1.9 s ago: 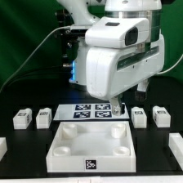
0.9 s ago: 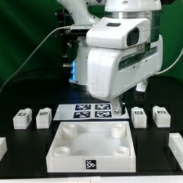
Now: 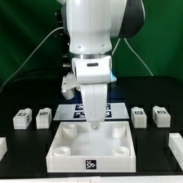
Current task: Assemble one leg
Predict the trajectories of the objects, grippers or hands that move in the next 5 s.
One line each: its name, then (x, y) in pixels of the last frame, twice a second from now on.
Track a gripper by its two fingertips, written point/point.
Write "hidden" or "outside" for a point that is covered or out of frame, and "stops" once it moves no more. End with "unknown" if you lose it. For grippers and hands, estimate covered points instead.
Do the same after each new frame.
white square tabletop: (92, 146) (92, 146) (94, 147) (95, 148) (98, 149) (111, 153) (133, 159) (136, 160) stops
gripper: (96, 127)/(94, 113) (93, 137)/(92, 123) (93, 133)/(92, 127) (92, 131)/(92, 129) (92, 131)/(92, 129) (106, 133)/(106, 131) (127, 140)/(126, 138) (129, 140)/(129, 139) (129, 146)/(127, 134) (129, 148)/(126, 132) (129, 148)/(126, 132)

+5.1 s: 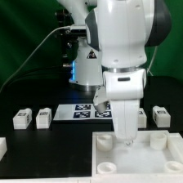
white table leg: (162, 117) (162, 117) (162, 117) (162, 117) (162, 117) (162, 117) (162, 117) (162, 117) (163, 117) (165, 116) (165, 116)
gripper: (129, 147)/(127, 131) (139, 124)/(149, 112) (147, 119)/(170, 110) (155, 114)/outside (154, 111)/(181, 108) (152, 109)/(178, 107) (155, 111)/(181, 110) (154, 116)/(179, 115) (158, 116)/(173, 116) (160, 116)/(171, 116) (160, 116)/(171, 116)

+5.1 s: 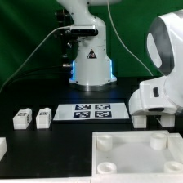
white table leg: (165, 116) (160, 98) (158, 82) (164, 82) (168, 94) (168, 99) (168, 122) (170, 131) (172, 139) (174, 146) (174, 146)
gripper: (160, 116)/(171, 116) (154, 100)/(167, 98) (150, 79)/(164, 77) (147, 78)/(163, 76) (160, 87)/(176, 85) (156, 94)/(173, 92) (157, 118)/(174, 116) (165, 132)/(181, 129) (167, 137)/outside (165, 143)/(181, 140) (165, 143)/(181, 140)

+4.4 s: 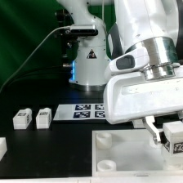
gripper: (165, 143)/(181, 140) (165, 143)/(181, 140) (158, 145)/outside (154, 146)/outside (154, 138)/outside (153, 138)/outside (155, 140)/outside (165, 139)/outside (167, 138)/outside (164, 133)/(181, 136) (172, 132)/outside

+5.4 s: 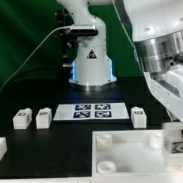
gripper: (181, 132)/outside (170, 132)/outside (156, 138)/outside (154, 145)/outside (162, 143)/(181, 143) (162, 141)/(174, 147) (167, 138)/(169, 147) (165, 136)/outside (157, 139)/outside (156, 145)/outside (165, 142)/outside

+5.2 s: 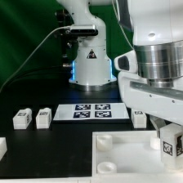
gripper: (167, 141)/(181, 146) (178, 139)/(181, 148) (169, 137)/outside (158, 141)/outside (151, 148)/outside (163, 146)/(181, 148) (165, 144)/(174, 151) (171, 142)/(170, 150) (169, 140)/outside (158, 144)/outside (162, 147)/outside

